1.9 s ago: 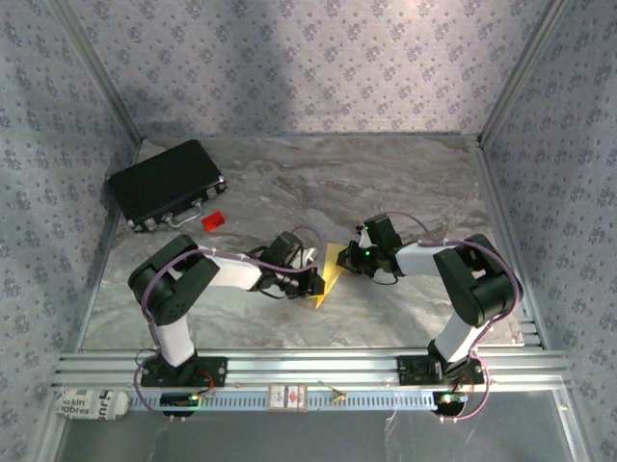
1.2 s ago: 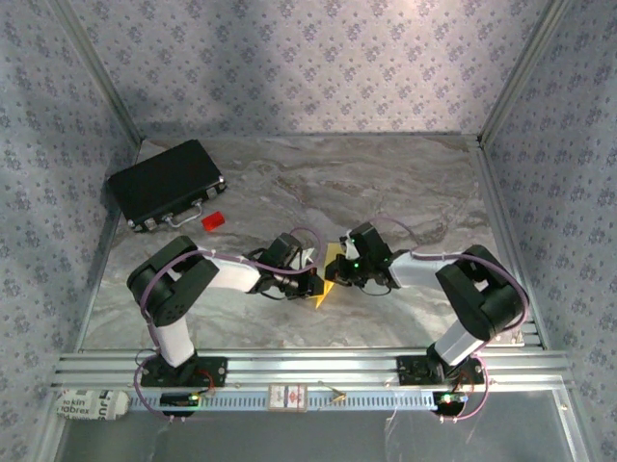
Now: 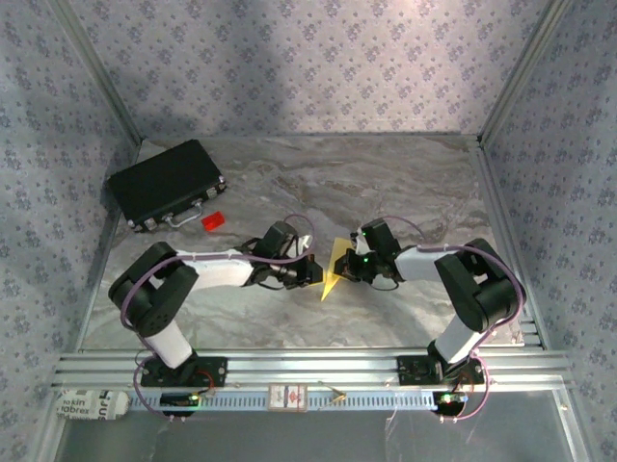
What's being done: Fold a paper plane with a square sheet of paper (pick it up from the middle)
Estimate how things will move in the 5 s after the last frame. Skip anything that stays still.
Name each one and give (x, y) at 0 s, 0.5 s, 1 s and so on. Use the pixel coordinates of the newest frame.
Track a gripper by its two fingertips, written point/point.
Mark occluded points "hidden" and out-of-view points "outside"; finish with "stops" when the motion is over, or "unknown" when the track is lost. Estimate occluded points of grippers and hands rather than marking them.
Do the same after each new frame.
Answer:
robot's right gripper: (334, 272)/(334, 272) (332, 272)/(332, 272) (334, 265)/(334, 265) (341, 258)/(341, 259) (355, 245)/(356, 245) (369, 235)/(370, 236) (351, 253)/(354, 254) (347, 268)/(351, 269) (347, 277)/(350, 279) (347, 281)/(349, 283) (346, 282)/(348, 283)

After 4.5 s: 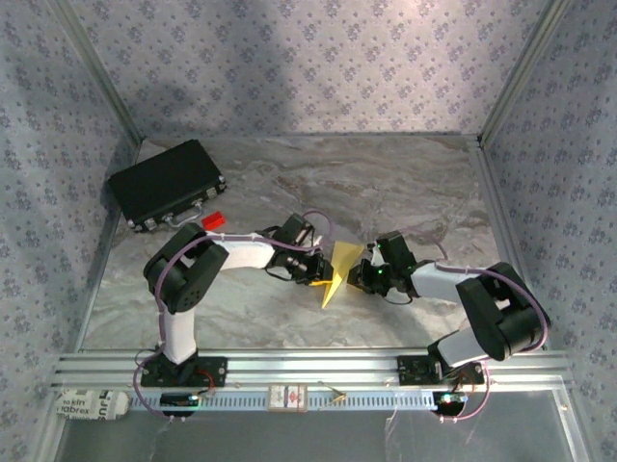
yellow folded paper: (341, 267) (342, 266) (326, 255) (291, 254) (292, 260) (293, 262) (293, 263) (295, 261) (297, 257) stops
robot's left gripper: (328, 282)/(333, 281) (333, 283)/(336, 282) (321, 268)/(321, 268) (286, 263)/(286, 263) (285, 270)/(286, 270) (286, 271)/(289, 271) (285, 273)/(289, 273) (287, 274)/(293, 274) (290, 271)/(301, 272) (293, 272)/(305, 271) (291, 255)/(307, 254)
robot's right gripper: (347, 281)/(349, 283) (346, 282)/(348, 283) (350, 276)/(352, 277) (345, 270)/(347, 271) (342, 267)/(345, 269) (341, 268)/(344, 269) (341, 269)/(344, 271) (341, 270)/(344, 271) (346, 267)/(349, 268) (353, 258)/(356, 259) (376, 242)/(389, 247)

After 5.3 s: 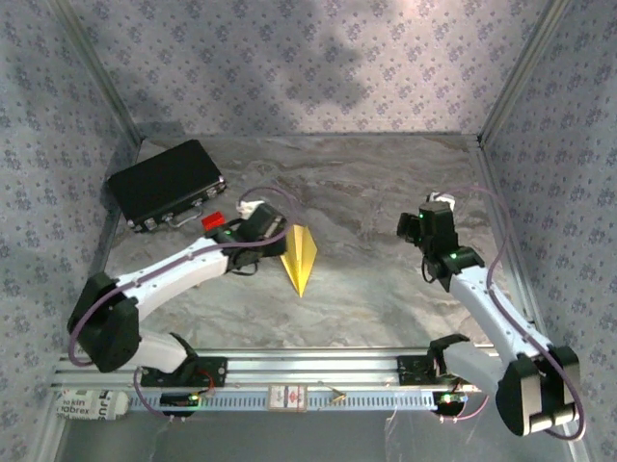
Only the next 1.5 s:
robot's left gripper: (248, 242)/(278, 239) (179, 237)/(214, 231) (167, 233)/(201, 228) (170, 231)/(202, 226)

